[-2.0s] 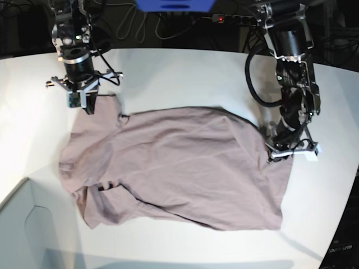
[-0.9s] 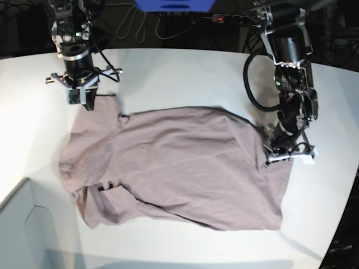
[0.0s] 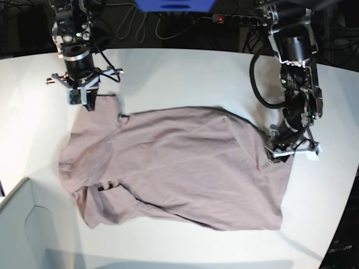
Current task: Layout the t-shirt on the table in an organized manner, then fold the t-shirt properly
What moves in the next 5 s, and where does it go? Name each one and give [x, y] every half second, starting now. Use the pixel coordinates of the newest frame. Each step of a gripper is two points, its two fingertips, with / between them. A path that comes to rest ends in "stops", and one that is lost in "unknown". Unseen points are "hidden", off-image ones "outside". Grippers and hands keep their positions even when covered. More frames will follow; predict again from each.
mauve t-shirt: [177, 165] [177, 165] [177, 165] [177, 165] [180, 163] [183, 161] [184, 158] [182, 151] [179, 142] [178, 139] [178, 139]
robot's left gripper: [282, 148]/[274, 160] [282, 154]/[275, 164] [272, 157]/[265, 164] [272, 162]/[271, 162] [289, 138]/[289, 138] [303, 112]/[303, 112] [302, 110]/[302, 111] [306, 107]/[305, 107] [313, 99]/[313, 100] [322, 111]/[321, 112] [321, 109]/[321, 110]
robot's right gripper: [92, 109]/[91, 109] [92, 109]/[91, 109] [92, 109]/[91, 109] [92, 111]/[91, 111] [101, 111]/[85, 112] [90, 109]/[75, 109] [101, 103]/[96, 103] [78, 83]/[77, 83] [70, 59]/[68, 59] [70, 78]/[69, 78] [90, 69]/[72, 68]

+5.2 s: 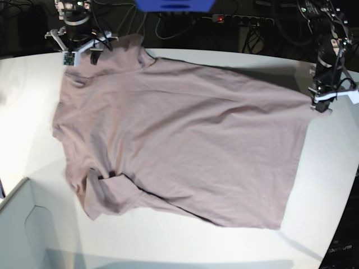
mauve t-shirt: [178, 139] [178, 139] [180, 145] [187, 174] [179, 216] [170, 249] [167, 239] [170, 193] [176, 161] [178, 153] [179, 149]
robot's left gripper: [321, 109]/[321, 110] [321, 109]/[321, 110] [321, 110]/[321, 110] [324, 181]/[324, 182] outside outside outside [317, 180]/[317, 181] [308, 122]/[308, 123] [325, 112]/[325, 113] [324, 113]/[324, 113]
robot's right gripper: [94, 61]/[76, 60] [100, 61]/[82, 59] [86, 66]/[85, 66] [75, 163]/[74, 163] outside outside outside [65, 163]/[64, 163] [79, 99]/[78, 99] [86, 86]/[85, 86] [76, 93]/[57, 94]

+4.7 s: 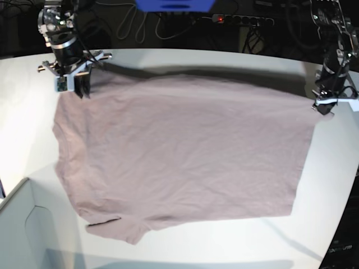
mauve t-shirt: [179, 150] [179, 147] [179, 147] [179, 146] [179, 151] [179, 170] [181, 172] [181, 174] [180, 176] stops
robot's left gripper: [324, 112]/[323, 112] [324, 114]/[323, 114] [324, 114]/[323, 114] [321, 104]/[320, 104] [325, 112]/[324, 112] [328, 143]/[327, 143] [319, 167]/[319, 168] [316, 175]/[315, 175] [315, 176]/[314, 176] [321, 164]/[309, 179] [324, 136]/[314, 152]
robot's right gripper: [87, 93]/[81, 94] [81, 77]/[61, 78] [109, 49]/[89, 50] [104, 50]/[97, 50] [86, 71]/[84, 72] [85, 119]/[83, 119] [91, 150]/[90, 150] [93, 160]/[91, 160] [99, 169]/[97, 170] [103, 162]/[85, 165] [96, 128]/[79, 132]

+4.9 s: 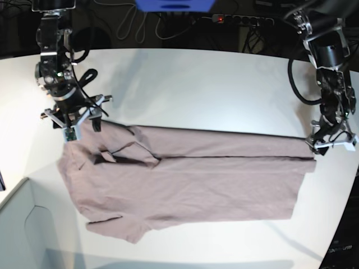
mauve t-shirt: [179, 177] [179, 176] [178, 175] [179, 174] [174, 181] [171, 187] [173, 183] [181, 217] [173, 249] [179, 200] [182, 154]
robot's left gripper: [327, 135]/[316, 150] [310, 146]/[300, 158] [305, 148]/[304, 149] [307, 145]/[307, 146] [316, 172]/[316, 172] [320, 169]/[320, 170] [329, 180]/[329, 180] [317, 259]/[316, 259] outside [305, 186]/[305, 187] [313, 117]/[313, 118]
robot's right gripper: [99, 130]/[81, 134] [87, 121]/[69, 123] [73, 125]/[56, 125] [69, 121]/[67, 121] [47, 162]/[45, 162] [45, 160]/[42, 161] [42, 186]/[40, 186] outside outside [52, 177]/[49, 177] [61, 96]/[59, 97]

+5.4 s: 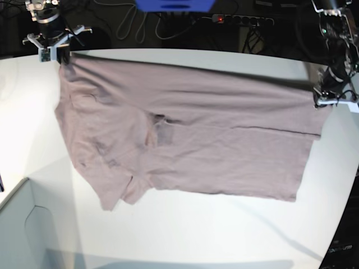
mauve t-shirt: [182, 129] [184, 125] [186, 121] [188, 118] [188, 118] [188, 118] [188, 118] [188, 118] [188, 118] [187, 109] [186, 101]
robot's left gripper: [321, 103]/[320, 104] [328, 87]/[328, 88] [336, 93]/[328, 105] [346, 150]/[339, 164] [326, 178]/[315, 189] [321, 163]/[309, 172] [316, 158]/[303, 165] [318, 153]/[307, 159] [309, 160]/[309, 161] [313, 156]/[312, 157] [324, 143]/[323, 144]
robot's right gripper: [66, 62]/[64, 63] [67, 55]/[65, 55] [65, 65]/[46, 66] [72, 165]/[54, 166] [93, 173]/[77, 173] [95, 165]/[81, 164] [88, 162]/[86, 162] [87, 161]/[85, 161] [87, 162]/[86, 162] [83, 170]/[81, 170] [72, 136]/[70, 136]

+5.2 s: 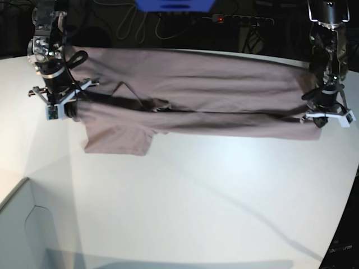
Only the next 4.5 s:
mauve t-shirt: [185, 98] [183, 91] stops
robot's left gripper: [320, 126]/[320, 126] [331, 121]/[330, 121] [319, 101]/[318, 101] [337, 109]/[325, 119] [326, 132]/[315, 143] [322, 119]/[310, 130] [320, 121]/[310, 130] [320, 127]/[311, 136] [306, 130]/[302, 134] [308, 140]/[308, 140]
robot's right gripper: [74, 116]/[73, 116] [68, 105]/[66, 105] [69, 97]/[67, 97] [72, 98]/[62, 97] [68, 109]/[56, 108] [67, 109]/[56, 109] [68, 110]/[56, 110] [68, 110]/[56, 110] [68, 110]/[56, 110] [56, 143]/[41, 142]

